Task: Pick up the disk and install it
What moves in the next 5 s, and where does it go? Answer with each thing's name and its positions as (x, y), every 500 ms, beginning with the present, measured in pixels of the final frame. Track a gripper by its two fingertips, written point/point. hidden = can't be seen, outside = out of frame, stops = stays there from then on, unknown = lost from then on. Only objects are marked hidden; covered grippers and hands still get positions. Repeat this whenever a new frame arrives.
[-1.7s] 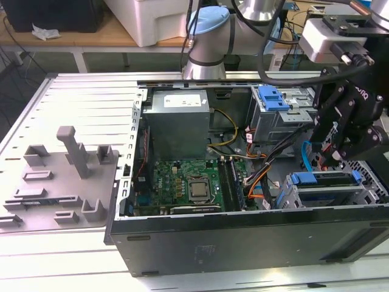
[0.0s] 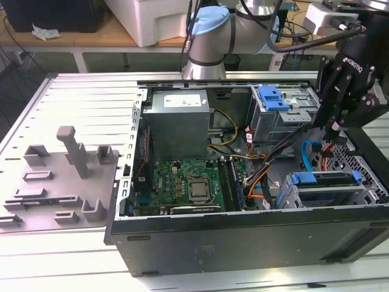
gripper: (319, 124)/(329, 139) (323, 122)/(330, 132) (326, 119)/(333, 128) (330, 121)/(338, 129) (333, 117)/(341, 124) (341, 118)/(349, 124) (338, 120)/(345, 126) (337, 122)/(343, 128) (341, 126)/(347, 131) (343, 128)/(350, 133) (339, 128)/(346, 133)

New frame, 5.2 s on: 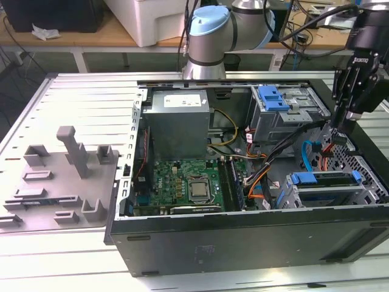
gripper: (337, 128)/(344, 133) (336, 128)/(342, 132) (339, 130)/(346, 134) (336, 133)/(343, 137) (335, 134)/(342, 138) (335, 135)/(341, 138) (336, 135)/(342, 139) (336, 135)/(342, 139) (336, 137)/(342, 141) (338, 139)/(344, 142) (336, 137)/(342, 140)

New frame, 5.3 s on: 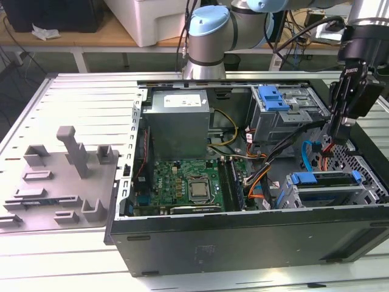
black SATA power connector: (339, 141) (339, 141) (339, 141) (339, 141) (337, 142) (336, 142) (335, 143) (333, 143) stops
gripper: (335, 136)/(341, 139) (337, 137)/(343, 139) (336, 139)/(343, 141) (337, 140)/(341, 142) (338, 141)/(340, 141) (337, 141)/(339, 142) (334, 141)/(335, 142) stops

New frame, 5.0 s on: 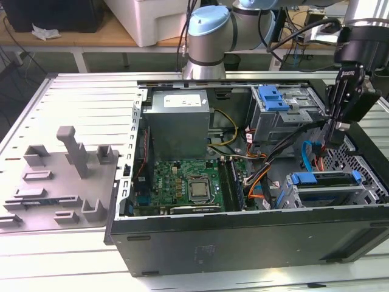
black SATA power connector: (332, 145) (334, 147) (335, 148) (336, 149) (338, 150) (339, 150) (340, 151) (339, 151) (337, 152) stops
gripper: (333, 142)/(335, 143) (334, 143)/(336, 144) (337, 144)/(339, 146) (337, 146)/(339, 147) (338, 146)/(340, 148) (340, 146)/(342, 148) (341, 147)/(343, 149) (339, 147)/(341, 149) (338, 148)/(340, 149) stops

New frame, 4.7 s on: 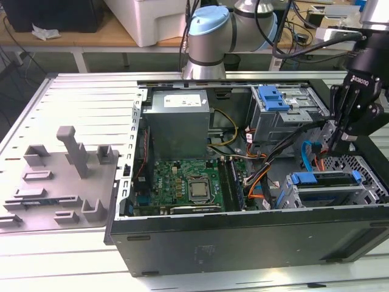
black SATA power connector: (336, 153) (336, 154) (337, 154) (338, 155) (339, 155) (339, 157) (339, 158) (340, 160) (340, 160) stops
gripper: (337, 149)/(339, 151) (337, 150)/(339, 152) (336, 151)/(338, 153) (337, 151)/(338, 153) (339, 151)/(341, 154) (340, 152)/(342, 154) (341, 154)/(343, 157) (341, 158)/(343, 161) (341, 158)/(343, 161) (345, 158)/(347, 161) (345, 158)/(347, 161)

